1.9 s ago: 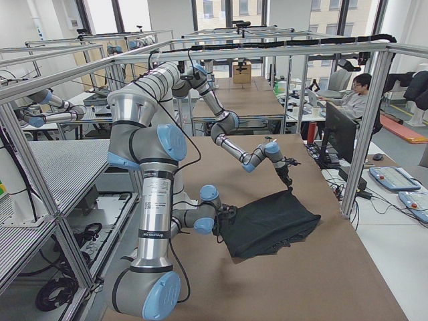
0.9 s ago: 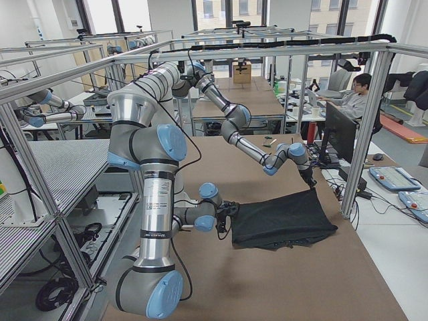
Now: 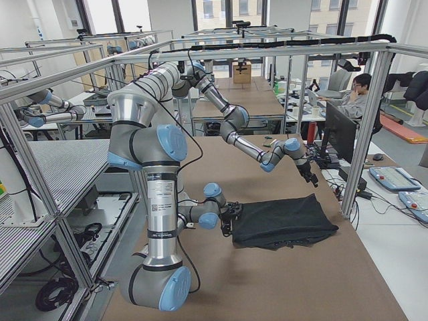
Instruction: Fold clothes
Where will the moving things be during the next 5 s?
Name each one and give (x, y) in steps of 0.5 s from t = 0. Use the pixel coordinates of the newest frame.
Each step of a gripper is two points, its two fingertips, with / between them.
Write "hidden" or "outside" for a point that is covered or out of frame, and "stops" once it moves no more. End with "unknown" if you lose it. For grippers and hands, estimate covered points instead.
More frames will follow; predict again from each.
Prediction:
black garment: (284, 223) (284, 223) (284, 223) (284, 223) (283, 224) (282, 225) (280, 226) (272, 230) (263, 234) stops
left gripper: (229, 235)/(225, 237) (239, 231)/(236, 233) (246, 230)/(243, 232) (247, 234)/(244, 236) (246, 237)/(243, 238) (244, 239)/(242, 241) (242, 242)/(240, 243) (231, 242)/(229, 243) (220, 242)/(217, 243) (235, 243)/(233, 244) (260, 245)/(258, 246)
right gripper: (318, 186)/(314, 188) (313, 184)/(310, 186) (310, 183)/(307, 185) stops

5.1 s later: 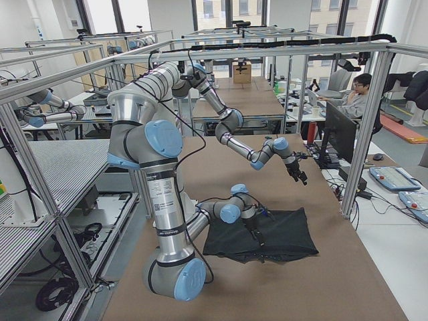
left gripper: (263, 245)/(261, 246) (268, 248)/(265, 249) (269, 251)/(266, 252) (244, 248)/(239, 249) (220, 246)/(213, 245) (216, 248)/(209, 246) (213, 249)/(206, 247) (210, 250)/(204, 249) stops
right gripper: (307, 184)/(304, 185) (307, 185)/(304, 186) (306, 185)/(304, 187) (305, 186)/(303, 187) (304, 186)/(302, 187) (303, 187)/(300, 189) (301, 188)/(299, 190) (300, 189)/(297, 191) (300, 189)/(297, 190) (299, 189)/(296, 190) (276, 193)/(273, 194)

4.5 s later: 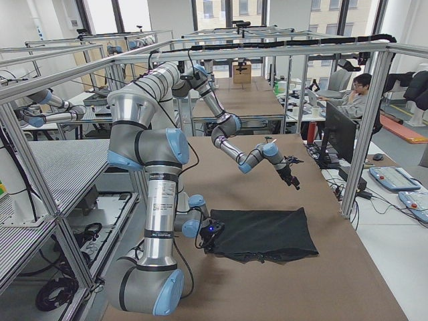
left gripper: (209, 251)/(207, 251) (209, 248)/(206, 248) (208, 245)/(206, 245) (208, 242)/(205, 242) (208, 242)/(205, 241) (208, 242)/(205, 241) (208, 242)/(205, 241) (208, 242)/(205, 241) (208, 240)/(205, 239) (207, 235)/(204, 235) (219, 232)/(217, 231)
right gripper: (300, 189)/(297, 190) (277, 193)/(274, 194) (254, 197)/(251, 199) (232, 202)/(228, 203) (225, 204)/(222, 205) (220, 206)/(216, 207) (215, 208)/(211, 209) (214, 208)/(212, 209) (213, 204)/(211, 205) (211, 194)/(209, 195) (224, 188)/(222, 189)

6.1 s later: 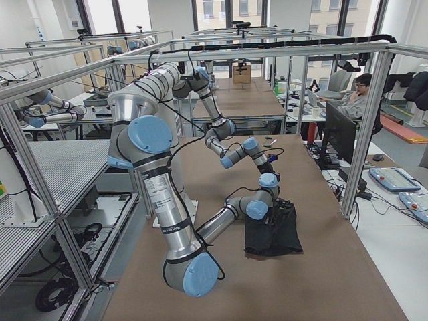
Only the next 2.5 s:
left gripper: (272, 225)/(270, 225) (304, 234)/(299, 233) (328, 252)/(323, 252) (347, 276)/(342, 278) (356, 290)/(352, 292) outside
right gripper: (277, 182)/(275, 183) (293, 190)/(290, 191) (298, 186)/(294, 187) (295, 173)/(290, 174) (286, 155)/(282, 156) (271, 132)/(268, 133)

